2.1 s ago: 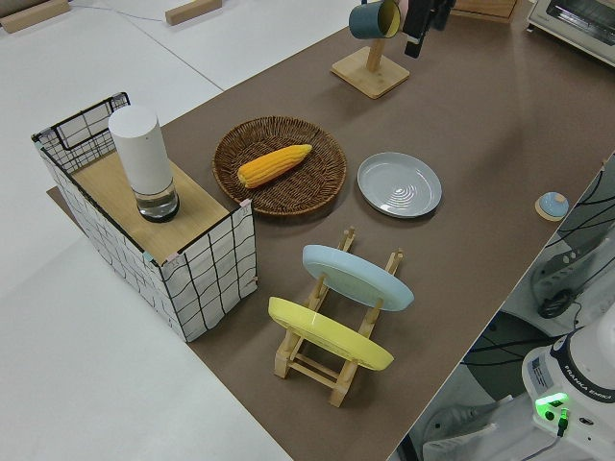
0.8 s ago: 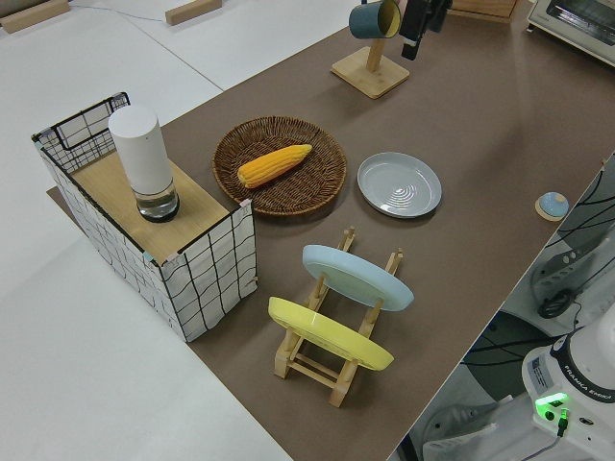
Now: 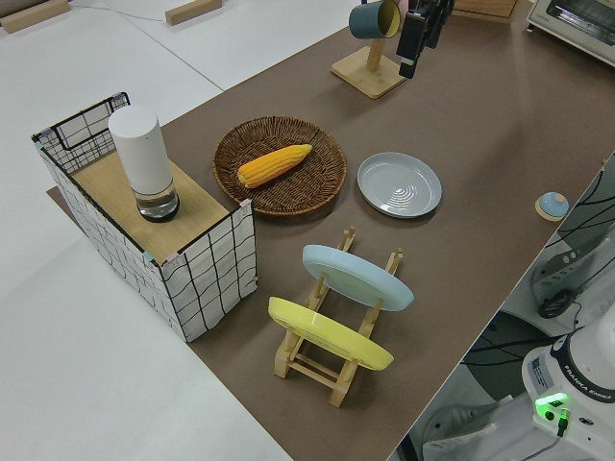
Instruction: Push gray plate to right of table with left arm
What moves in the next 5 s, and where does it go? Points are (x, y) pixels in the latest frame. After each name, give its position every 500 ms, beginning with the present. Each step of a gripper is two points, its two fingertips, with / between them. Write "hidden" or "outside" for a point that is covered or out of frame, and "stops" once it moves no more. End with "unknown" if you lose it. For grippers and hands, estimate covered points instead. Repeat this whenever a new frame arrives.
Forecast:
gray plate: (400, 184) (400, 184) (400, 184) (400, 184) (400, 184) (400, 184) (404, 187) (408, 188) (410, 187) (413, 185) (423, 178)
black robot gripper: (406, 76)/(430, 46) (399, 117)/(422, 88) (393, 158)/(413, 129) (388, 191)/(407, 162) (389, 208)/(407, 180) (389, 225)/(406, 197) (393, 227)/(402, 210) (396, 220)/(399, 214) (398, 217)/(400, 212) (399, 214)/(401, 210) (408, 206)/(410, 203)

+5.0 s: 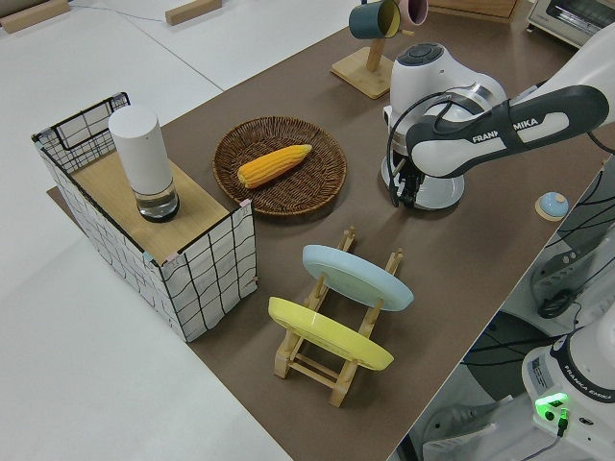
gray plate: (423, 178) (433, 167) (443, 155) (453, 146) (463, 138) (478, 127) (490, 121) (501, 114) (503, 109) stops
black robot gripper: (408, 206)/(410, 203) (421, 195)/(423, 191) (433, 183)/(435, 179) (444, 172)/(446, 168) (456, 163)/(458, 159) (472, 151)/(474, 147) (484, 144)/(485, 140) (495, 137)/(497, 133) (496, 133)/(499, 129) (494, 135)/(504, 121) (487, 133)/(500, 113)

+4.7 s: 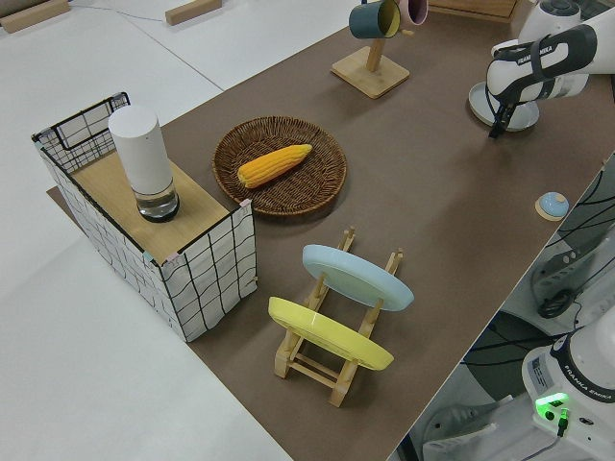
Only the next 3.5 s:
black robot gripper: (493, 136)/(506, 117) (481, 131)/(495, 110) (463, 123)/(478, 102) (443, 115)/(459, 94) (423, 108)/(440, 86) (402, 101)/(421, 78) (390, 90)/(411, 67) (379, 78)/(401, 55)

